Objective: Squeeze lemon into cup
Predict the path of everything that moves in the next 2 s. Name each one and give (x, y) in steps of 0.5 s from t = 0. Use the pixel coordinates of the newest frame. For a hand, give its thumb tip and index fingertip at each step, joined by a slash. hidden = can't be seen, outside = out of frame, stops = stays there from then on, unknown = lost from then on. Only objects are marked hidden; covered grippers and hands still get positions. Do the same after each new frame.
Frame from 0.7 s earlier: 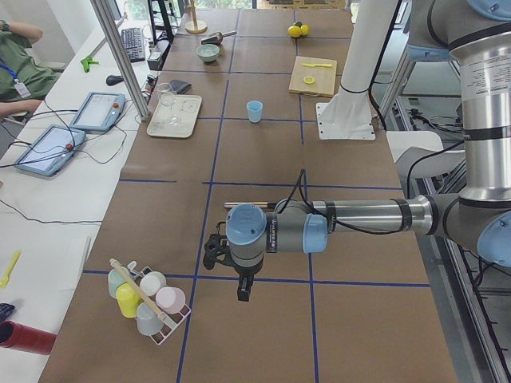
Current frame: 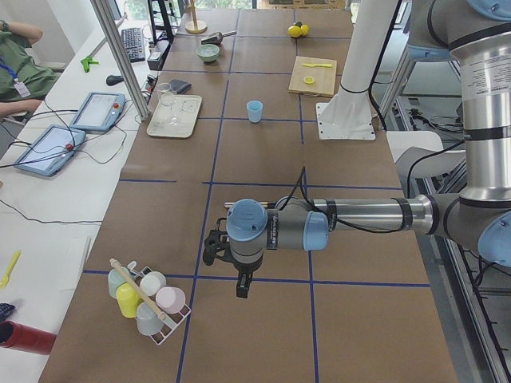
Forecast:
human hand: outside outside (13, 18)/(11, 8) (21, 24)/(22, 14) (22, 26)/(24, 15)

